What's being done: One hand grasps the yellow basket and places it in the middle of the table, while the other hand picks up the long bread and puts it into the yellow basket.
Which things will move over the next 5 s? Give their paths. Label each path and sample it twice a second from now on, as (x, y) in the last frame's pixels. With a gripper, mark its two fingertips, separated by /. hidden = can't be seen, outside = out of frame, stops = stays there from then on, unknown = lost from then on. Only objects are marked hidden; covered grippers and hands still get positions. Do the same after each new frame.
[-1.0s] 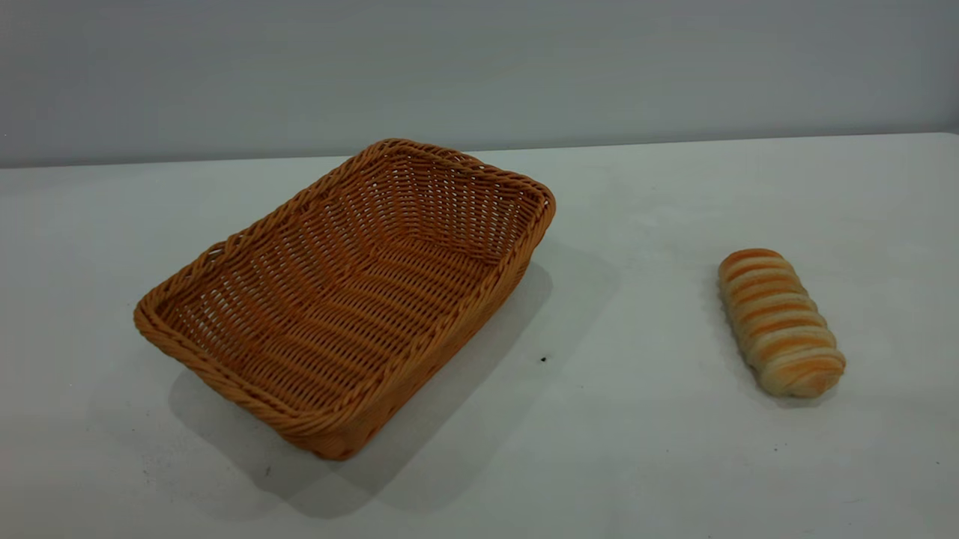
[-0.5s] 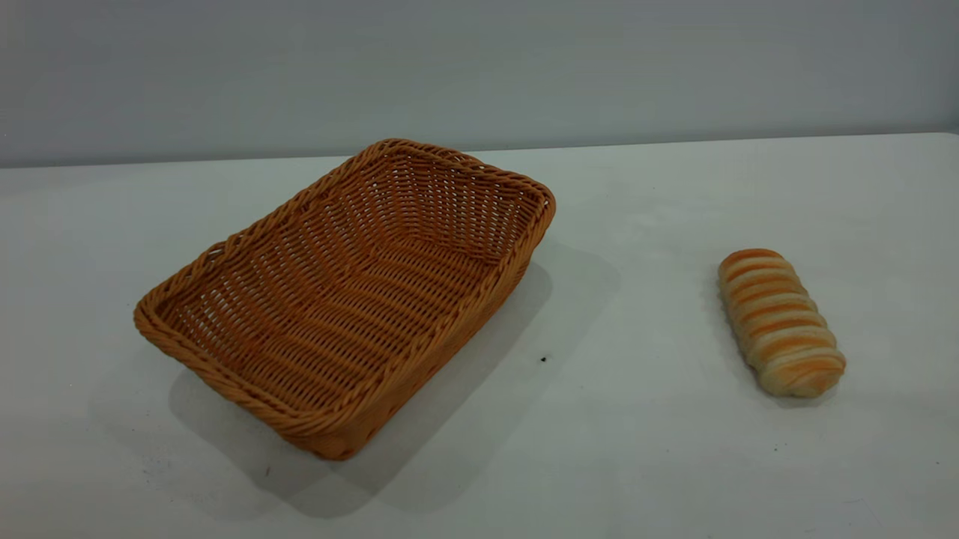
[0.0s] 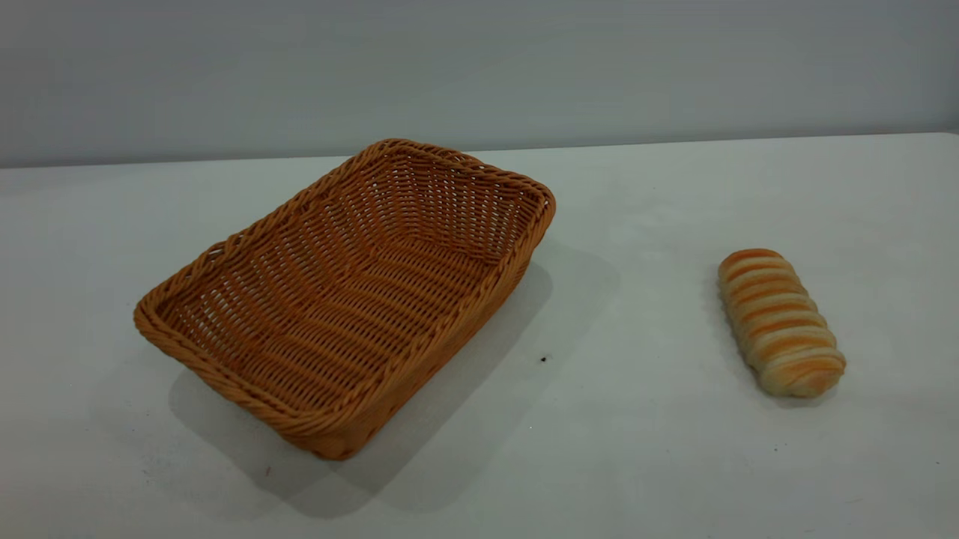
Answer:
yellow-brown wicker basket: (349, 295) (349, 295) (349, 295) (349, 295) (349, 295) (356, 292) (389, 275) (421, 258) (453, 275) (470, 295) (470, 295)
long striped bread: (781, 323) (781, 323) (781, 323) (781, 323) (781, 323) (781, 323) (781, 323) (781, 323) (781, 323) (772, 281) (754, 185)
robot's left gripper: outside outside outside outside/(15, 234) (151, 374)/(219, 328) (225, 420)/(279, 374) (243, 390)/(253, 380) (252, 264)/(263, 259) (317, 296)/(326, 293) (271, 304)/(332, 291) (129, 76)/(198, 72)
robot's right gripper: outside outside outside (915, 19)/outside (715, 102)/(772, 100) (715, 102)/(772, 99) (713, 108)/(769, 105) (784, 132)/(842, 127) (771, 228)/(826, 219) (763, 321)/(813, 314) (802, 272)/(809, 270)

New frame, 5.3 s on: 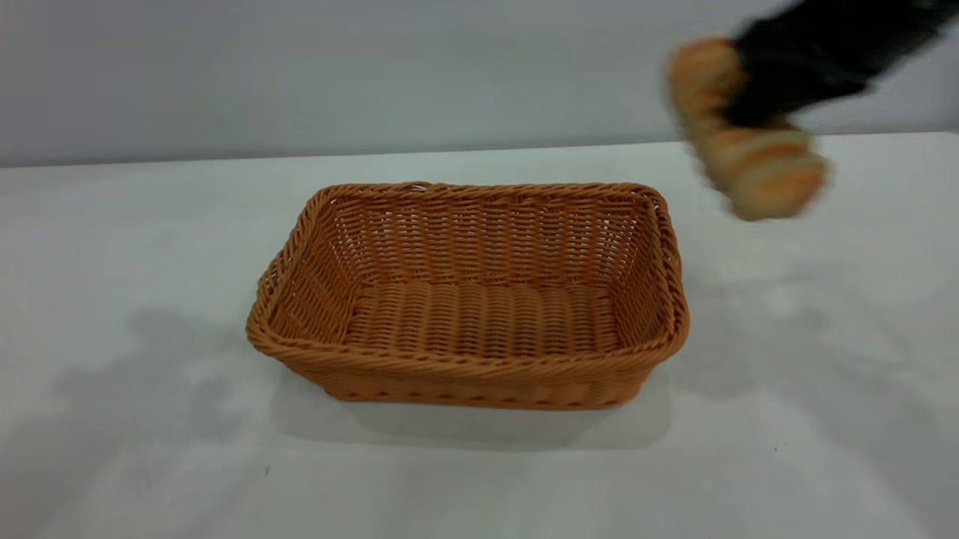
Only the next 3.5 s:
long striped bread: (743, 132) (525, 265) (472, 325) stops
robot's right gripper: (725, 127)/(732, 125) (508, 257)/(526, 249) (649, 53)/(707, 42) outside outside outside outside outside

